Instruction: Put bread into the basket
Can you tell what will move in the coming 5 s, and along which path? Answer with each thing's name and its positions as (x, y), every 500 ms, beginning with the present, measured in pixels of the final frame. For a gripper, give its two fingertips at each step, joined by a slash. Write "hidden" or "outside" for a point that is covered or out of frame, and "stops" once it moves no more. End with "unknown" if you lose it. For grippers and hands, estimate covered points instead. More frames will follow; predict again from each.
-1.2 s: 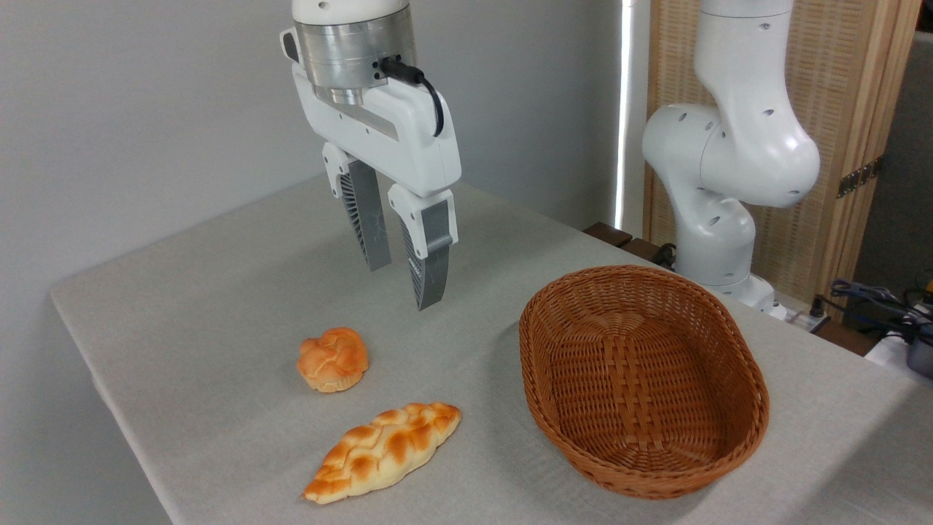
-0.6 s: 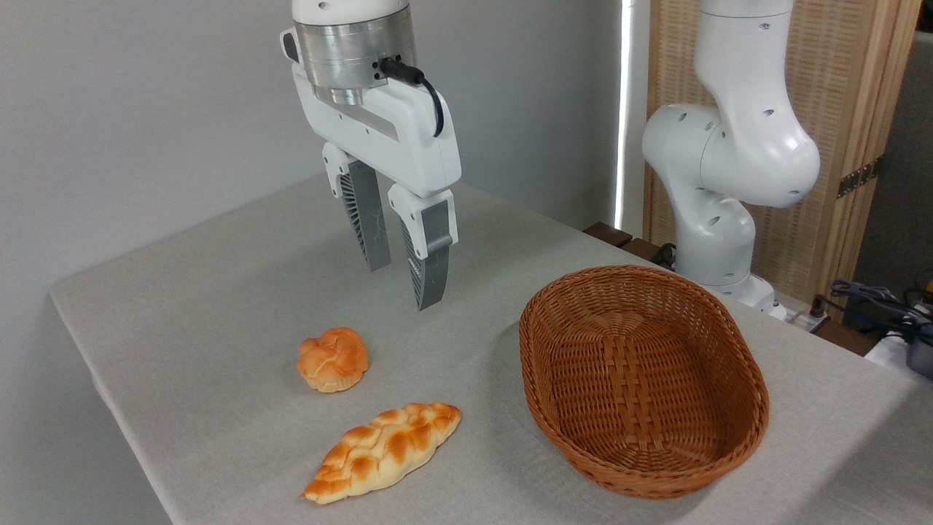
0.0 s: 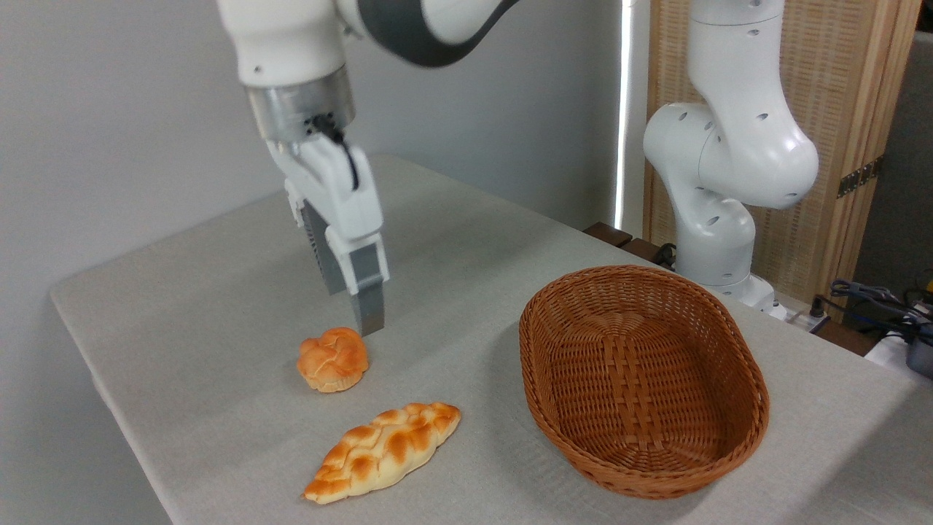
round knotted bread roll: (332, 360) (332, 360) (332, 360) (332, 360) (332, 360) (329, 363) (333, 359) (349, 338) (455, 314) (563, 323) (623, 368)
white gripper with gray fingers: (372, 331)/(337, 292) (343, 344)/(326, 306) (339, 358)/(328, 321) (334, 371)/(328, 333) (334, 370)/(331, 338) (329, 362)/(330, 345) (331, 350)/(335, 340) (345, 327)/(350, 318) (450, 302)/(455, 293) (561, 312)/(561, 302) (623, 358)/(618, 346)

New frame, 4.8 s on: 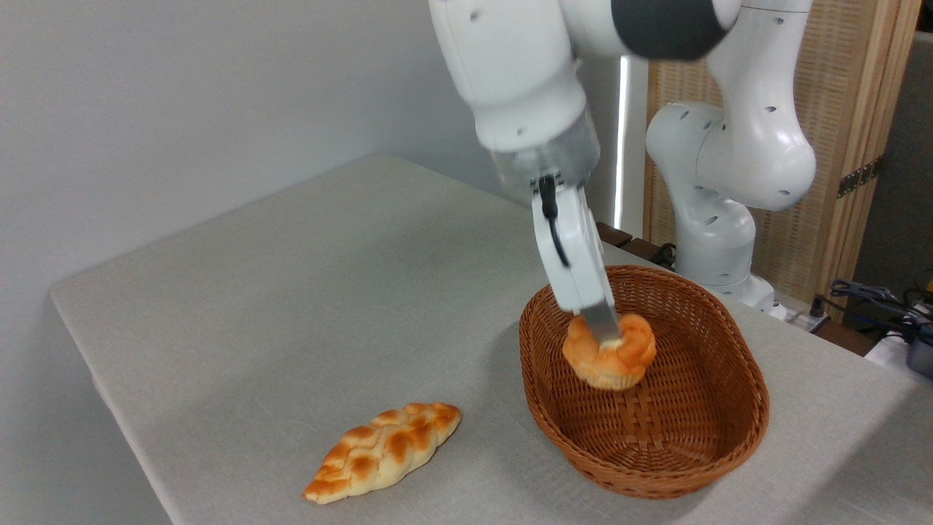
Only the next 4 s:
round knotted bread roll: (609, 350) (643, 394) (631, 392) stops
white gripper with gray fingers: (609, 340)/(605, 328) (644, 386)/(639, 373) (639, 402)/(624, 367) (591, 371)/(571, 316) (529, 333)/(502, 275) (477, 312)/(441, 262) (426, 290)/(379, 249) stops

